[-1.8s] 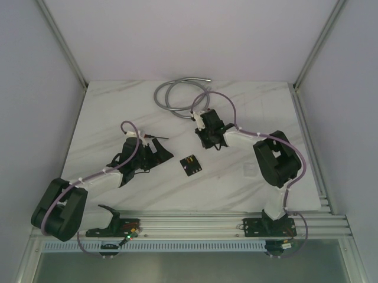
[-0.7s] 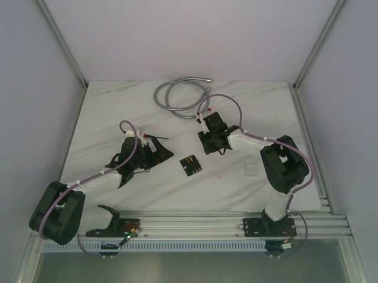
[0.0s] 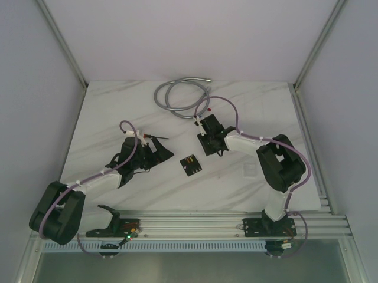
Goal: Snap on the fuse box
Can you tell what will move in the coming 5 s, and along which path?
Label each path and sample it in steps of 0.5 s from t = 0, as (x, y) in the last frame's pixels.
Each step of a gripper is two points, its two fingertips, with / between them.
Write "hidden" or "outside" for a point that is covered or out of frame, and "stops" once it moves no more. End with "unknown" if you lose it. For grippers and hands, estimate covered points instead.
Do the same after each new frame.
robot's left gripper: (160, 161)/(173, 154) (160, 161)/(173, 154) (163, 159)/(175, 153) (175, 147)/(181, 144) (183, 147)/(185, 145) (185, 147)/(187, 145) (186, 146)/(187, 145) (187, 146)/(187, 146) (184, 142)/(184, 142) (178, 134)/(178, 134) (179, 132)/(179, 132)
robot's right gripper: (206, 153)/(210, 150) (206, 152)/(210, 149) (206, 152)/(209, 150) (196, 146)/(199, 143) (187, 148)/(190, 145) (185, 150)/(188, 147) (185, 150)/(187, 147) (185, 150)/(187, 147) (182, 146)/(188, 140) (183, 137)/(188, 135) (181, 133)/(182, 132)

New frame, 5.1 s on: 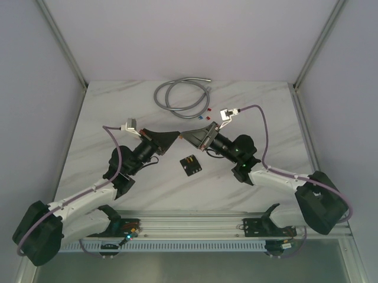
orange blade fuse: (181, 137) (180, 138) (182, 138) (191, 143) (198, 152) (194, 155) (192, 157) stops
robot's left gripper: (179, 131)/(179, 131) (178, 131)/(178, 131) (175, 136)/(176, 133) (158, 147)/(167, 142) (154, 156)/(168, 149) (154, 160)/(168, 153) stops
robot's right gripper: (181, 133)/(182, 133) (180, 134)/(180, 134) (183, 137)/(183, 137) (193, 140)/(194, 139) (197, 150)/(198, 150) (194, 155)/(195, 154) stops

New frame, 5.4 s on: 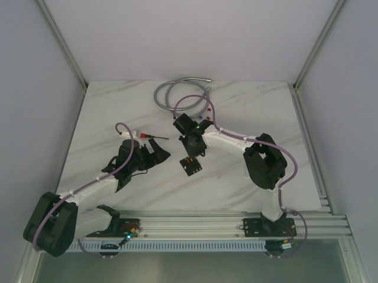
robot's right gripper: (192, 157)/(196, 155) (192, 154)/(194, 153) (193, 156)/(194, 156) (194, 157)/(194, 157) (194, 157)/(194, 157) (194, 157)/(195, 157) (194, 155)/(196, 154) (205, 132)/(211, 130) (210, 115)/(215, 114) (207, 116)/(210, 116) (212, 135)/(215, 134)

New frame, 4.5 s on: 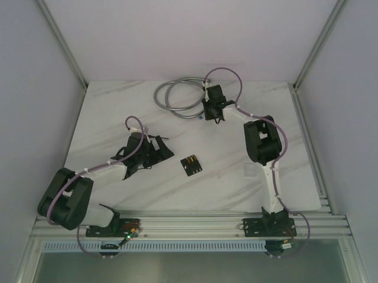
robot's left gripper: (159, 160)/(173, 154) (158, 159)/(172, 153) (157, 160)/(170, 153) (157, 160)/(170, 154) (157, 160)/(170, 154) (158, 161)/(171, 154) (164, 158)/(176, 154) (178, 152)/(188, 152) (188, 146)/(192, 147) (189, 146)/(189, 146) (187, 146)/(187, 146)
robot's right gripper: (207, 117)/(210, 116) (212, 136)/(215, 135) (212, 156)/(217, 154) (215, 159)/(223, 157) (215, 159)/(222, 157) (216, 157)/(220, 156) (213, 153)/(217, 152) (196, 137)/(200, 137) (188, 140)/(191, 141) (187, 141)/(190, 142) (187, 141)/(194, 140)

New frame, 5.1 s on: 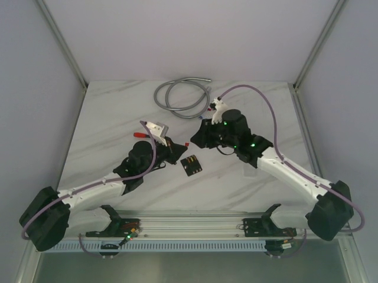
red blade fuse: (187, 144) (193, 151) (197, 155) (197, 156) (197, 154) hidden hidden hidden hidden hidden hidden
robot's left gripper: (187, 147)/(187, 147) (194, 153)/(194, 153) (196, 158)/(196, 158) (197, 158)/(197, 158) (190, 151)/(193, 155) (163, 152)/(176, 151) (155, 155)/(169, 150) (153, 158)/(168, 152) stops
robot's right gripper: (191, 139)/(197, 138) (196, 147)/(198, 141) (196, 154)/(198, 148) (197, 155)/(197, 153) (197, 152)/(198, 151) (194, 156)/(194, 155) (191, 162)/(192, 162) stops

